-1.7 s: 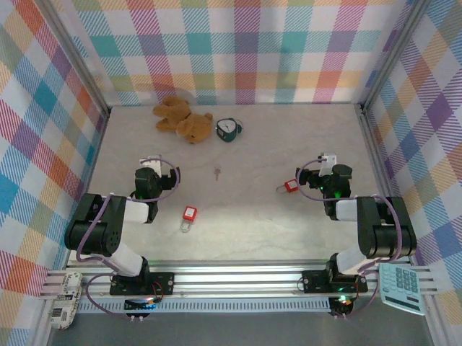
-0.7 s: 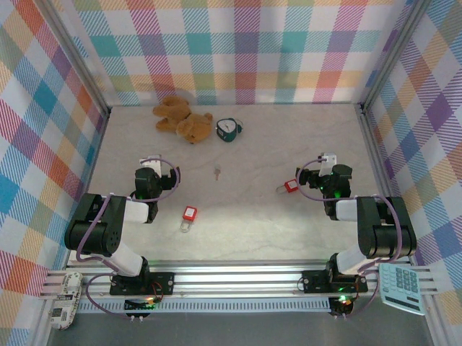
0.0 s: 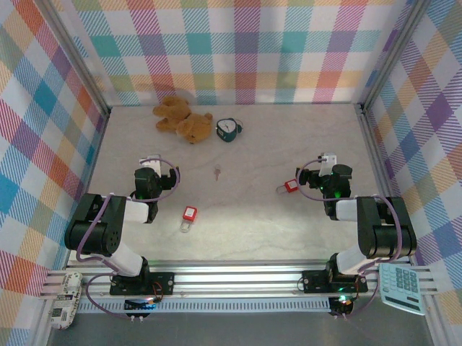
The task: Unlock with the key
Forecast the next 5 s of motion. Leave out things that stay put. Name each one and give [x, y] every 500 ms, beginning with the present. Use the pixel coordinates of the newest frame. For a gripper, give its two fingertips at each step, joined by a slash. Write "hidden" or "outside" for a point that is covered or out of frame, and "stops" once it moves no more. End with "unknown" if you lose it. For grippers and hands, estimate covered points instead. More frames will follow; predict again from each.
red padlock: [288, 187] [288, 187] [288, 187] [288, 187] [288, 187] [288, 187] [282, 189] [268, 194] [253, 200] [247, 202] [247, 203]
robot's left gripper: [149, 168]/[173, 167] [149, 169]/[173, 167] [115, 134]/[143, 125] [129, 170]/[147, 160] [172, 191]/[190, 188] [183, 190]/[202, 189] [182, 191]/[201, 190] [179, 191]/[199, 191] [179, 192]/[198, 191] [192, 193]/[210, 195] [236, 194]/[252, 200]
robot's right gripper: [301, 167]/[323, 165] [301, 167]/[323, 165] [297, 123]/[324, 124] [298, 162]/[315, 168] [294, 181]/[314, 189] [289, 174]/[307, 183] [286, 180]/[300, 187] [281, 184]/[293, 188] [258, 189]/[271, 192] [249, 181]/[263, 186] [280, 183]/[295, 190]

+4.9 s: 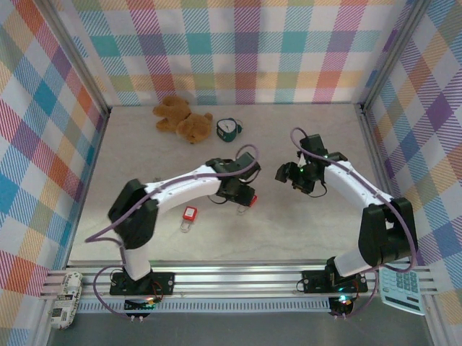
small metal key: [154, 182] [154, 182] [154, 182] [167, 186] [182, 189] [191, 192] [192, 192] [192, 192] [191, 192] [191, 192] hidden
robot's left gripper: [230, 193]/[246, 199] [215, 167]/[230, 170] [148, 176]/[162, 170] [152, 184]/[167, 177] [170, 186]/[184, 179] [189, 191]/[204, 184] [161, 196]/[178, 184] [156, 208]/[173, 196] [156, 209]/[174, 197] [156, 209]/[174, 197] [153, 204]/[172, 193]
robot's right gripper: [278, 180]/[293, 187] [281, 187]/[295, 194] [275, 185]/[288, 192] [272, 183]/[286, 190] [273, 180]/[286, 187] [255, 177]/[268, 181] [206, 174]/[211, 172] [191, 186]/[198, 184] [194, 187]/[199, 186] [195, 186]/[195, 186] [193, 180]/[194, 180]

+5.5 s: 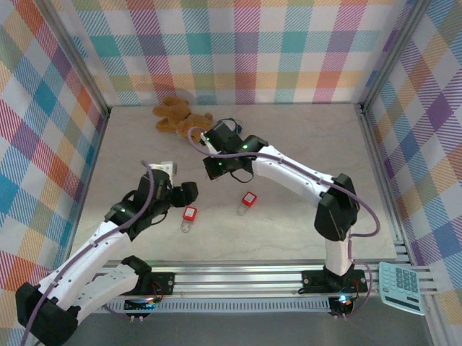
small metal key: hidden hidden hidden [234, 175] [234, 175] [235, 176] [236, 175] [238, 178] [240, 182] stops
robot's left gripper: [176, 187]/[194, 186] [207, 178]/[220, 188] [228, 172]/[239, 184] [230, 169]/[237, 177] [234, 173]/[238, 179] [237, 180]/[238, 180] [238, 182]/[238, 182] [243, 190]/[243, 190] stops
robot's right gripper: [211, 167]/[211, 167] [236, 167]/[236, 166] [238, 171]/[238, 171] [237, 172]/[237, 172] [237, 170]/[237, 170] [240, 171]/[240, 171] [251, 168]/[265, 163] [249, 177]/[259, 168] [240, 181]/[245, 176] [238, 179]/[240, 177] [239, 178]/[239, 177]

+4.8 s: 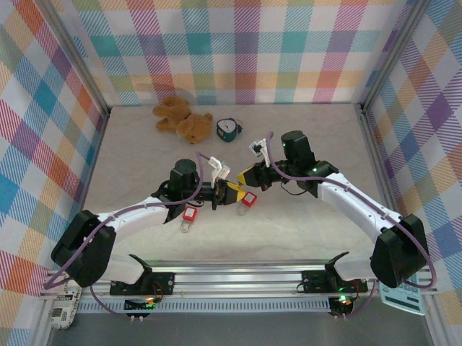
small metal key: [240, 183] [240, 180] [240, 177] [239, 176] [238, 177] [238, 178] [251, 168] hidden hidden hidden hidden
robot's left gripper: [244, 192]/[244, 192] [245, 189]/[245, 189] [244, 185]/[244, 185] [243, 185]/[243, 185] [243, 185]/[243, 185] [242, 183]/[244, 187] [230, 177]/[239, 184] [225, 168]/[239, 172] [235, 195]/[250, 204] [238, 197]/[251, 206] [240, 199]/[251, 205]
robot's right gripper: [239, 179]/[239, 178] [239, 178]/[240, 176] [239, 179]/[242, 177] [238, 178]/[241, 174] [237, 174]/[238, 173] [239, 174]/[239, 174] [254, 161]/[254, 161] [273, 163]/[274, 163] [289, 166]/[289, 166] [291, 167]/[291, 167] [291, 171]/[292, 171]

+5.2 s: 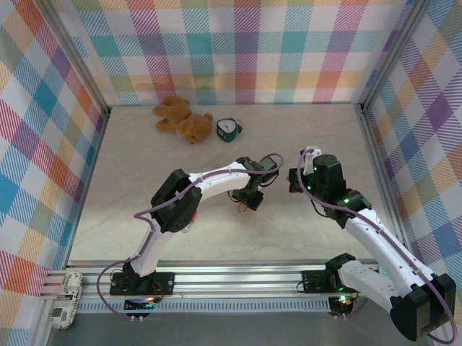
red padlock: [247, 202] [246, 201] [240, 198] [232, 193] [223, 188] stops
small metal key: hidden [290, 178] [278, 177] [259, 176] [239, 175] [230, 175] [228, 177] [226, 178] stops
robot's left gripper: [241, 199]/[251, 205] [242, 200]/[249, 205] [228, 196]/[236, 202] [225, 186]/[233, 192] [216, 185]/[224, 192] stops
robot's right gripper: [291, 171]/[292, 171] [293, 170]/[293, 170] [291, 172]/[291, 172] [268, 167]/[269, 167] [235, 169]/[235, 169] [231, 169]/[231, 169] [226, 169]/[227, 168] [227, 173]/[227, 173] [229, 177]/[229, 177] [228, 177]/[228, 177] [226, 178]/[226, 178]

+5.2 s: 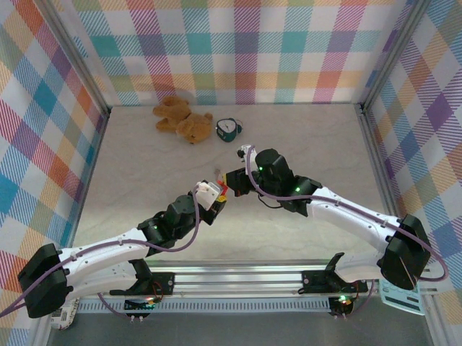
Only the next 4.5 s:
red padlock: [220, 189] [219, 188] [219, 189] [218, 189] [219, 186] [220, 185] [220, 185] [224, 182] [229, 178] [234, 174]
small metal key: [224, 181] [222, 181] [222, 182] [220, 182] [222, 178] [223, 176] [223, 176] [229, 175] [237, 174] [245, 173]
robot's left gripper: [216, 188]/[223, 194] [215, 188]/[223, 194] [214, 188]/[222, 194] [212, 187]/[220, 193] [215, 184]/[223, 191] [216, 182]/[224, 188] [216, 182]/[224, 189] [216, 183]/[223, 189] [216, 181]/[224, 187] [226, 168]/[232, 176]
robot's right gripper: [225, 178]/[225, 177] [223, 179]/[223, 179] [222, 181]/[222, 181] [219, 184]/[220, 184] [220, 183]/[224, 181] [228, 175]/[237, 170] [222, 173]/[232, 169] [226, 175]/[231, 173] [230, 175]/[236, 172] [270, 159]/[279, 159]

